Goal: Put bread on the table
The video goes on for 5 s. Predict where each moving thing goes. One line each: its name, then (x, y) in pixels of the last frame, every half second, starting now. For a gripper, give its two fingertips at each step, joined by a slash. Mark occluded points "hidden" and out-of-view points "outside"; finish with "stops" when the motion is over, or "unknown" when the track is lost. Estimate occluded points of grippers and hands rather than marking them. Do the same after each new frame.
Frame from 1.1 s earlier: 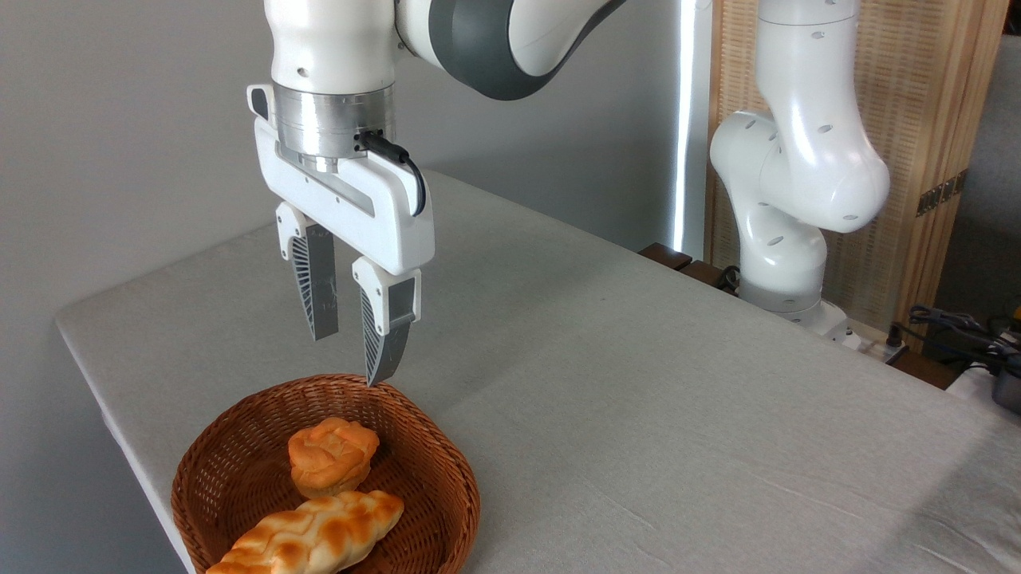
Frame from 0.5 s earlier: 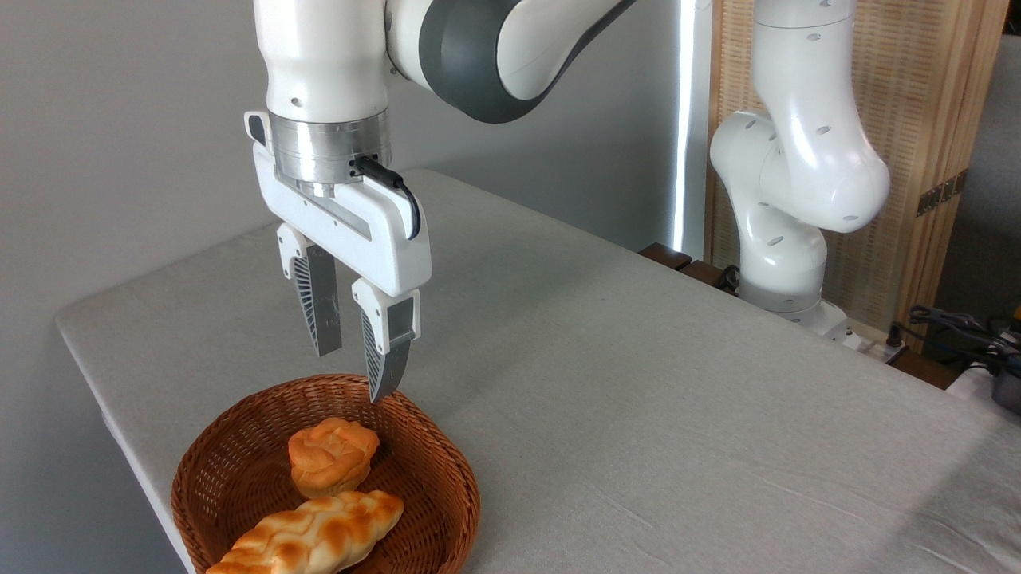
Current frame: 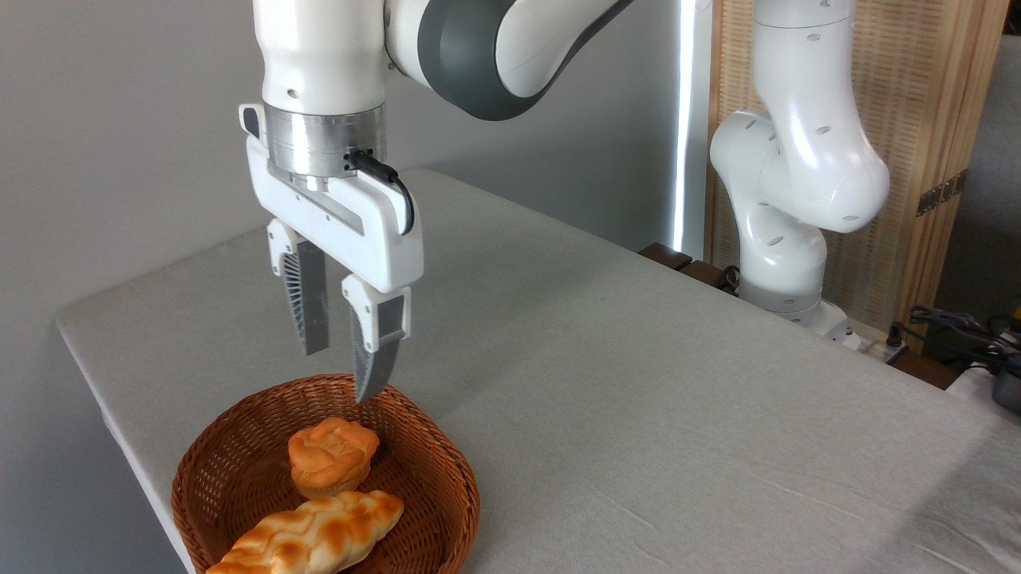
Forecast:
round golden bread roll: (332, 458) (332, 458) (332, 458) (332, 458) (332, 458) (329, 456) (325, 453) (305, 406) (373, 343) (431, 338) (436, 359)
robot gripper: (316, 351)/(365, 400) (294, 388)/(339, 439) (294, 411)/(336, 460) (298, 420)/(338, 469) (306, 429)/(342, 478) (311, 434)/(343, 478) (315, 438)/(343, 476) (298, 395)/(321, 428) (362, 328)/(388, 360) (421, 324)/(447, 352) (426, 343)/(451, 371)

